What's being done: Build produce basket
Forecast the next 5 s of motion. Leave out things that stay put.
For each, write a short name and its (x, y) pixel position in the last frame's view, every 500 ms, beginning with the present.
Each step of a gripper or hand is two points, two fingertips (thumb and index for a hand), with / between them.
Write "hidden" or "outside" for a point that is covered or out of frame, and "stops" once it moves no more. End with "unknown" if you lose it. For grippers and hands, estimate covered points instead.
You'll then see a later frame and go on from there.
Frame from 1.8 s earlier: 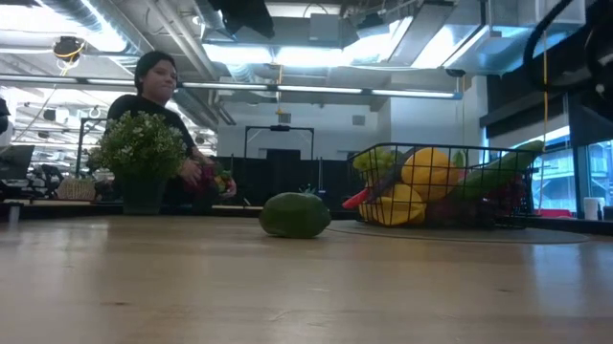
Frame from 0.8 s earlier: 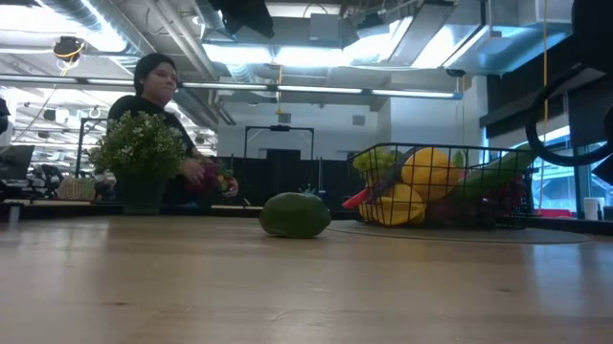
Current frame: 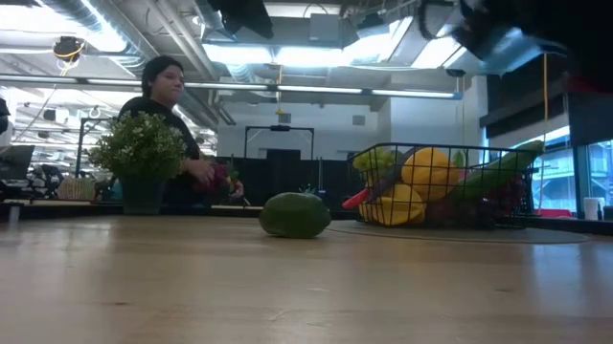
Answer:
red corn cob: (592, 83) (475, 86) (475, 121) (482, 151) (483, 166) stops
basket with grapes and vegetables: (216, 182) (228, 188) (264, 187) (276, 186) (281, 185) (274, 187) (258, 185) (237, 184) (225, 182) stops
hand of person in black on the left: (210, 164)/(214, 177) (228, 173)/(231, 184) (267, 171)/(268, 184) (271, 169)/(273, 182) (266, 167)/(270, 179) (255, 169)/(257, 181) (237, 167)/(239, 180) (213, 166)/(214, 179) (199, 166)/(200, 179) (195, 166)/(197, 179) (200, 165)/(203, 178)
hand of person in black on the right: (239, 184)/(236, 198) (247, 193)/(243, 204) (280, 187)/(278, 199) (295, 187)/(293, 199) (302, 187)/(300, 199) (297, 186)/(294, 199) (286, 186)/(279, 198) (265, 185)/(256, 200) (253, 183)/(243, 197) stops
robot's left gripper: (274, 35)/(272, 28) (272, 36)/(271, 29) (272, 36)/(271, 29) (270, 44)/(271, 37) (270, 47)/(270, 40) (258, 61)/(257, 54) (269, 102)/(263, 94) (267, 133)/(259, 125) (264, 129)/(258, 119) (278, 155)/(264, 136) (296, 193)/(278, 176)
robot's right gripper: outside (443, 87)/(444, 88) (441, 120)/(443, 119) (459, 158)/(460, 158) (457, 171)/(460, 170) (440, 129)/(445, 130) (442, 64)/(438, 74) (429, 51)/(428, 63) (409, 47)/(408, 59) (405, 45)/(404, 58) (400, 44)/(400, 57)

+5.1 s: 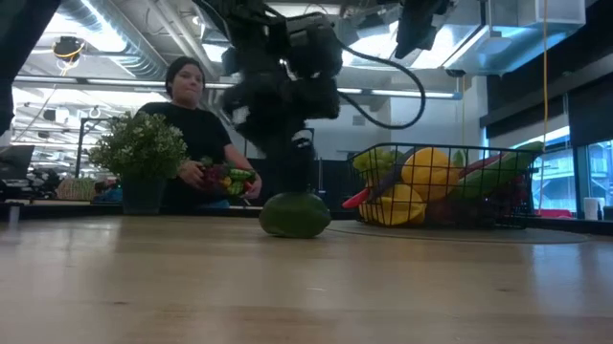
green avocado: (295, 215) (295, 215) (290, 207) (283, 154) (304, 97) (359, 85) (374, 133) (374, 134) (375, 133) (376, 133) (394, 153)
basket with grapes and vegetables: (227, 182) (229, 182) (235, 183) (251, 184) (258, 185) (254, 185) (243, 185) (230, 183) (228, 183) (226, 183) (232, 187)
hand of person in black on the left: (201, 164)/(204, 178) (207, 162)/(210, 176) (217, 165)/(220, 178) (235, 167)/(238, 180) (238, 169)/(239, 182) (231, 169)/(233, 183) (219, 167)/(220, 181) (202, 164)/(203, 178) (199, 164)/(200, 178) (195, 164)/(196, 179) (206, 169)/(206, 182)
hand of person in black on the right: (255, 182)/(245, 197) (256, 184)/(249, 197) (261, 185)/(255, 198) (276, 187)/(268, 200) (282, 187)/(273, 201) (280, 187)/(272, 201) (272, 189)/(262, 203) (262, 187)/(250, 202) (258, 188)/(246, 202) (255, 188)/(242, 203) (262, 190)/(252, 204)
robot's left gripper: (301, 200)/(284, 186) (299, 231)/(281, 223) (292, 231)/(284, 231) (283, 168)/(279, 163) (306, 109)/(310, 103) (367, 94)/(375, 85) (384, 143)/(394, 133) (381, 145)/(394, 135) (381, 143)/(393, 133) (381, 144)/(394, 133) (387, 141)/(401, 126)
robot's right gripper: (399, 44)/(399, 56) (394, 42)/(394, 55) (392, 41)/(392, 54) (391, 40)/(390, 53) (386, 20)/(382, 34) outside/(402, 6) stops

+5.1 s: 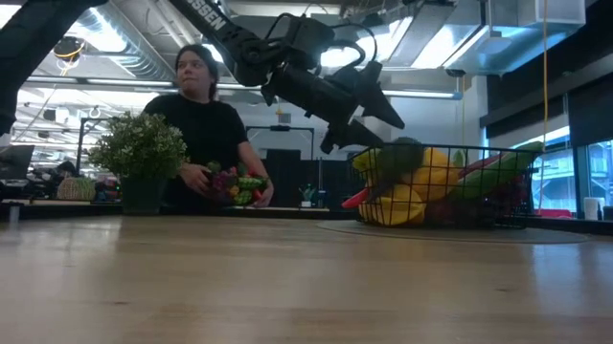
basket with grapes and vegetables: (234, 187) (233, 184) (234, 184) (236, 183) (238, 184) (246, 186) (258, 186) (268, 186) (272, 185) (265, 184) (255, 183)
hand of person in black on the left: (209, 170)/(209, 183) (204, 164)/(206, 179) (206, 164)/(208, 179) (208, 164)/(210, 179) (210, 166)/(212, 180) (221, 169)/(221, 182) (233, 169)/(233, 182) (241, 169)/(243, 182) (244, 169)/(245, 182) (237, 167)/(238, 181) (224, 165)/(224, 181)
hand of person in black on the right: (264, 190)/(255, 204) (265, 188)/(254, 203) (267, 187)/(256, 202) (268, 187)/(257, 201) (270, 188)/(260, 202) (278, 190)/(268, 204) (289, 190)/(279, 204) (299, 190)/(289, 204) (305, 189)/(293, 203) (298, 189)/(286, 203) (285, 190)/(271, 203)
hand of person in white: outside (76, 54)/(83, 43) (85, 69)/(93, 60) (95, 84)/(103, 78) (143, 152)/(149, 159) (179, 184)/(178, 193) outside outside (192, 190)/(180, 204) (179, 186)/(173, 196) (175, 185)/(172, 194)
robot's left gripper: (386, 142)/(401, 125) (382, 107)/(396, 86) (348, 50)/(360, 26) (312, 28)/(316, 19) (250, 14)/(250, 14) outside outside outside outside (140, 13)/(140, 13) (163, 65)/(163, 65)
robot's right gripper: outside/(404, 2) outside/(404, 2) outside/(404, 2) outside/(404, 2) outside outside outside outside outside outside (490, 45)/(490, 45)

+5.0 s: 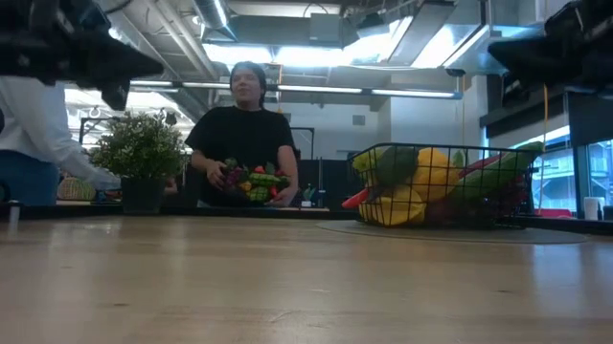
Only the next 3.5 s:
basket with grapes and vegetables: (255, 183) (253, 183) (262, 188) (260, 189) (242, 189) (230, 187) (233, 188) (242, 188)
hand of person in black on the left: (224, 165)/(224, 181) (220, 164)/(225, 183) (231, 171)/(233, 187) (230, 170)/(230, 187) (210, 168)/(209, 185) (194, 165)/(192, 181) (198, 167)/(195, 183) (208, 169)/(205, 186)
hand of person in black on the right: (285, 190)/(271, 203) (284, 189)/(270, 201) (293, 179)/(289, 195) (293, 175)/(290, 193) (279, 170)/(277, 195) (271, 166)/(269, 193) (274, 170)/(270, 195) (285, 177)/(278, 199)
hand of person in white: (175, 185)/(172, 194) (173, 184)/(171, 195) outside outside outside outside outside (103, 133)/(107, 143)
robot's left gripper: (163, 65)/(163, 65) (161, 81)/(161, 81) stops
robot's right gripper: (490, 45)/(490, 45) (491, 57)/(491, 57) (491, 65)/(491, 65) stops

